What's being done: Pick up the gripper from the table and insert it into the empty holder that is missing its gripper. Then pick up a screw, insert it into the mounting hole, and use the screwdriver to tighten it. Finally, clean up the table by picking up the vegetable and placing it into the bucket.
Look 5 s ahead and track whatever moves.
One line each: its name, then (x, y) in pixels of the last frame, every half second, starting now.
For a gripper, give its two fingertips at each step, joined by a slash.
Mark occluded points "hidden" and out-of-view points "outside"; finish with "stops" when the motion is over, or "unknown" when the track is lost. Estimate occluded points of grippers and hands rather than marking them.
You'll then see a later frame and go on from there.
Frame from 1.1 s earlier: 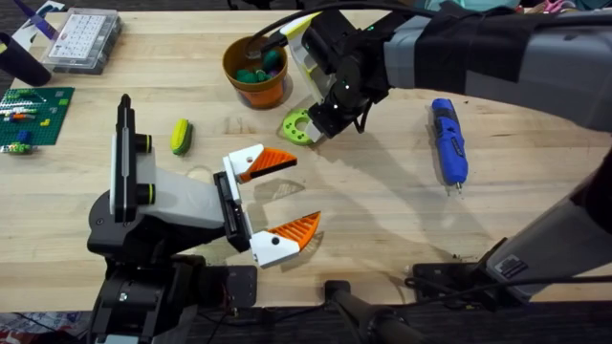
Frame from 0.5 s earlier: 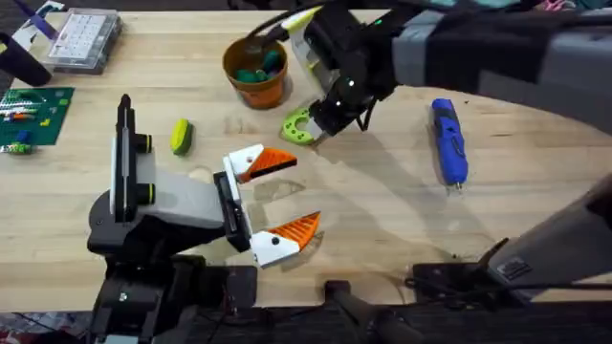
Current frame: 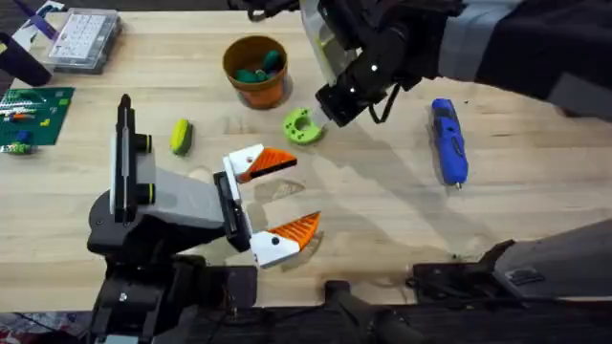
right gripper: (318, 127)/(309, 117) (309, 122)/(300, 112) (304, 125)/(296, 115) (303, 128)/(295, 118) (302, 128)/(294, 118) (302, 128)/(294, 118) (303, 128)/(296, 118) (306, 128)/(298, 118) (312, 117)/(303, 106) (309, 97)/(299, 83) (292, 95)/(279, 77)

